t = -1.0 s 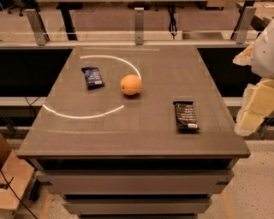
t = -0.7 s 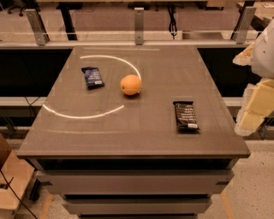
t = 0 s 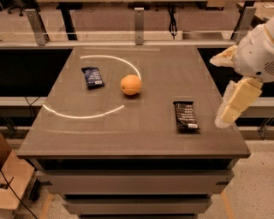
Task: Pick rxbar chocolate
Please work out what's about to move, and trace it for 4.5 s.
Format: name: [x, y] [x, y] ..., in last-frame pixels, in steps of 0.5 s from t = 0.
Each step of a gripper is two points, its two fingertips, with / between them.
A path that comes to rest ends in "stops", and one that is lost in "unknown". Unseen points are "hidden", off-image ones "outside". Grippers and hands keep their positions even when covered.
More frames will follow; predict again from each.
black chocolate rxbar: [186, 116] [186, 116] [186, 116] [186, 116] [186, 116] [186, 116] [186, 116] [185, 115] [183, 110] [185, 85]
robot gripper: [211, 61]/[219, 124] [205, 63]/[214, 125] [203, 64]/[212, 125] [196, 73]/[203, 130] [190, 83]/[194, 135] [186, 91]/[187, 139] [186, 95]/[185, 138] [184, 97]/[182, 131] [180, 97]/[179, 119] [181, 70]/[181, 95]

